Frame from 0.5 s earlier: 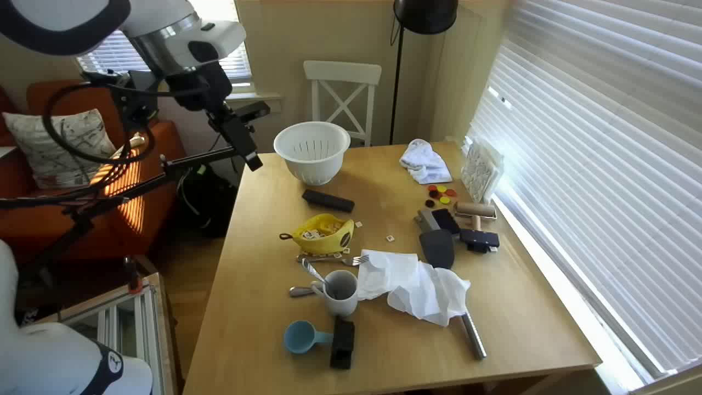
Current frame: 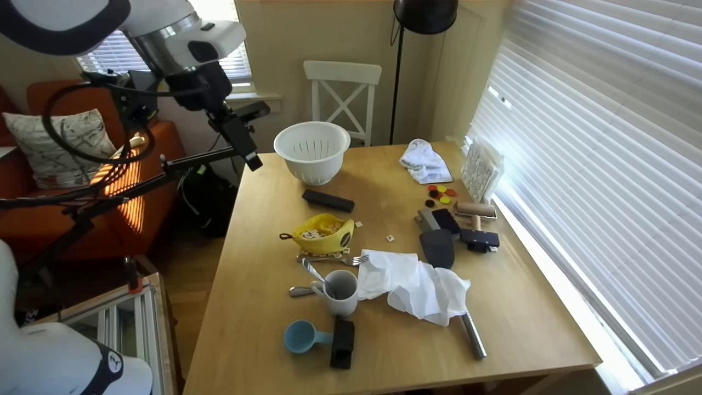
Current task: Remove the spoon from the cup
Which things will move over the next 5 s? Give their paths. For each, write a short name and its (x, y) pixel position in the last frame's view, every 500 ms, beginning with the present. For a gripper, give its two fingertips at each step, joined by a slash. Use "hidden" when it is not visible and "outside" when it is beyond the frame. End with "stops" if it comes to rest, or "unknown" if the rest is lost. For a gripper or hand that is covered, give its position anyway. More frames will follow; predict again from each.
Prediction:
metal spoon: (324, 282) (324, 282) (324, 282) (324, 282) (324, 282) (324, 282) (324, 282) (324, 282) (325, 282) (326, 275) (316, 260)
gripper: (258, 166)/(242, 147) (287, 198)/(283, 173) (301, 219)/(310, 193) (299, 237)/(312, 210) (299, 270)/(310, 241) (299, 274)/(310, 245) (303, 276)/(312, 246) (308, 276)/(311, 260) (309, 274)/(310, 265) (310, 264)/(312, 255) (290, 250)/(292, 241)

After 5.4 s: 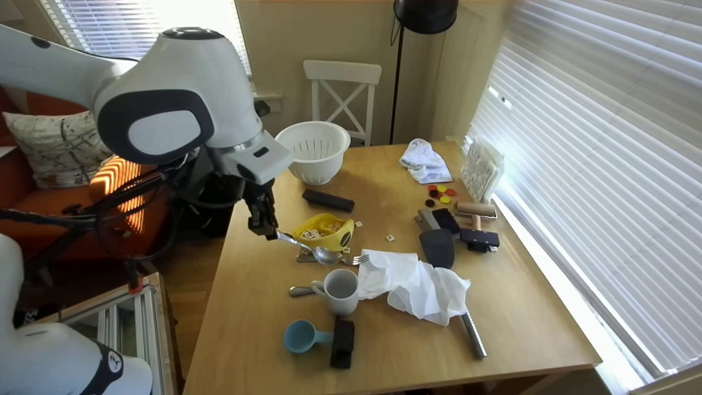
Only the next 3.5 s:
metal spoon: (307, 247) (319, 251) (331, 255) (303, 277) (288, 282) stops
gripper: (274, 238)/(275, 229) (288, 212)/(286, 204) (304, 243)/(304, 235) (304, 253)/(304, 246) (306, 254)/(306, 246) (306, 266)/(306, 259) (304, 282)/(303, 267) (289, 274)/(296, 247)

